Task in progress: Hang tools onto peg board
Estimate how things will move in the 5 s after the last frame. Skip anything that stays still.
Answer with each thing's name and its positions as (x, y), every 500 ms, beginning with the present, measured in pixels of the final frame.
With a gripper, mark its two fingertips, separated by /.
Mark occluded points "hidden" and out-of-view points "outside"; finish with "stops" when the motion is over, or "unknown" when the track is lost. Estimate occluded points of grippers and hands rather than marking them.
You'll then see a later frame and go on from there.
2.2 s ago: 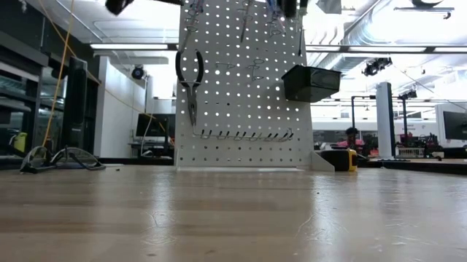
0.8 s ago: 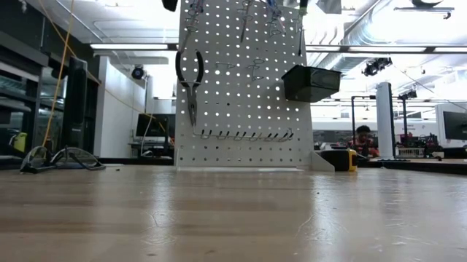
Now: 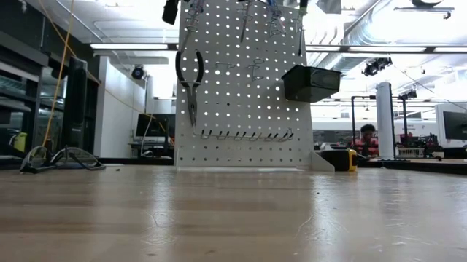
red T-handle hex key: hidden (204, 1) hidden (258, 7) (261, 10) (264, 7) (280, 7) (282, 16) (242, 11) (221, 10) (223, 23)
robot's left gripper: outside (216, 4)/outside outside outside outside outside outside (181, 8)/outside (155, 11)/outside (158, 8)/outside (161, 4)/outside
robot's right gripper: outside outside outside outside outside outside outside (278, 6)/(278, 10) outside outside (226, 7)/(226, 8)

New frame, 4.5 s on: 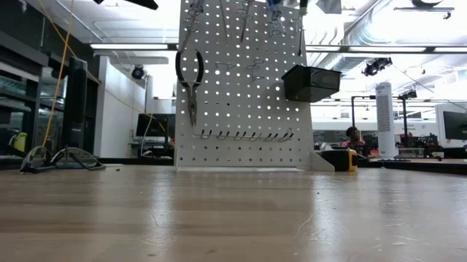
red T-handle hex key: (221, 10) (223, 23) (226, 42) (229, 71) (230, 77) stops
blue and red scissors: (79, 165) (79, 165) (79, 165) (79, 165) (79, 165) (79, 165) (79, 165) (79, 165) (82, 165) (90, 166) (99, 166)
robot's left gripper: (158, 8)/outside (161, 4)/outside (161, 5)/outside (161, 5)/outside (138, 31)/(146, 15) (84, 95)/(102, 100) (95, 119)/(107, 126) (81, 145)/(88, 150) (60, 152)/(71, 156) (38, 166)/(47, 173) (76, 160)/(82, 163)
robot's right gripper: outside (226, 7)/(226, 8) (229, 15)/(230, 16) (226, 20)/(228, 26) (236, 7)/(236, 17) outside outside outside outside outside outside

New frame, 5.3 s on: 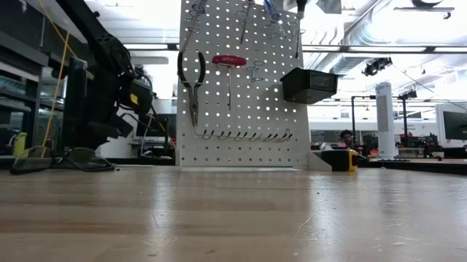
red T-handle hex key: (230, 77) (230, 77) (230, 77) (230, 77) (230, 77) (230, 77) (230, 77) (230, 77) (233, 78) (237, 78) (240, 79)
blue and red scissors: (104, 166) (104, 166) (104, 166) (96, 166) (86, 166) (80, 167) (80, 167) (80, 167) (94, 167) (112, 167) (125, 167)
safety glasses: (62, 160) (62, 160) (62, 160) (62, 160) (62, 160) (62, 160) (62, 160) (62, 160) (50, 161) (35, 161) (23, 162)
white pegboard: (243, 84) (243, 84) (243, 84) (243, 84) (243, 84) (243, 84) (243, 84) (243, 84) (246, 85) (250, 85) (252, 86)
robot's left gripper: (77, 163)/(82, 166) (89, 161)/(87, 164) (101, 158)/(96, 160) (93, 159)/(85, 162) (104, 149)/(96, 153) (86, 151)/(69, 153) (84, 150)/(66, 156) (96, 152)/(79, 157) (76, 167)/(61, 171) (101, 166)/(97, 167) (100, 171)/(101, 171)

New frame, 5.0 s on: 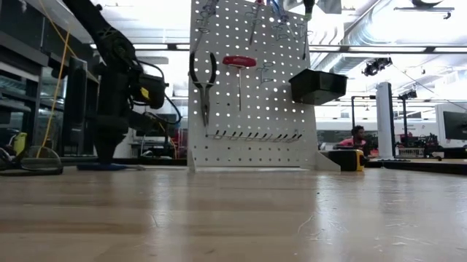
blue and red scissors: (125, 167) (107, 167) (97, 167) (95, 167) (95, 167) (88, 167) (84, 168) (86, 169) (85, 170) (82, 173) (79, 175)
robot's left gripper: (100, 171)/(101, 171) (96, 172)/(94, 173) (85, 143)/(85, 143) (107, 146)/(104, 146) (101, 159)/(93, 161) (87, 179)/(85, 180) (103, 175)/(103, 175) (97, 162)/(97, 162) (84, 151)/(84, 151) (72, 165)/(72, 165) (60, 179)/(60, 179)

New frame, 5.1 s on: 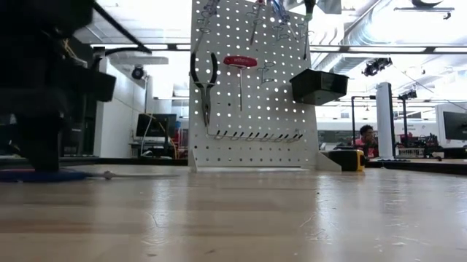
blue and red scissors: (79, 175) (129, 176) (180, 176) (231, 176) (231, 176) (231, 176) (231, 176) (231, 176) (231, 175) (234, 175) (235, 175)
robot's left gripper: (52, 181)/(52, 181) (112, 193)/(112, 193) (179, 176)/(179, 176) (200, 136)/(200, 136) (176, 148)/(176, 148) (169, 157)/(169, 157) (154, 174)/(154, 174) (165, 164)/(165, 164) (165, 191)/(165, 191) (171, 197)/(171, 197) (174, 196)/(174, 196)
robot's right gripper: outside (315, 7)/(313, 23) (288, 54)/(284, 68) (278, 101)/(274, 114) (299, 72)/(295, 85) (299, 75)/(296, 87) (297, 76)/(294, 87) (292, 78)/(290, 88) (300, 83)/(298, 93) (286, 123)/(283, 127) (265, 187)/(259, 185)

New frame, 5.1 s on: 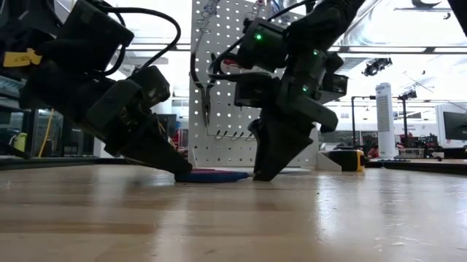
blue and red scissors: (235, 175) (235, 175) (231, 174) (233, 176) (233, 176) (230, 176) (225, 176) (220, 176) (208, 176) (203, 176) (211, 176)
robot's left gripper: (175, 195)/(175, 195) (178, 188)/(178, 188) (182, 115)/(182, 115) (174, 123)/(174, 123) (181, 160)/(181, 160) (175, 164)/(175, 164) (172, 146)/(172, 146) (162, 186)/(162, 186) (151, 211)/(151, 211) (149, 211)/(149, 211) (153, 204)/(153, 204)
robot's right gripper: (272, 196)/(265, 194) (277, 210)/(276, 209) (266, 166)/(266, 166) (251, 130)/(251, 130) (278, 137)/(278, 137) (281, 135)/(281, 135) (277, 127)/(277, 127) (269, 123)/(269, 123) (315, 164)/(315, 164) (262, 155)/(262, 155) (256, 156)/(271, 171)

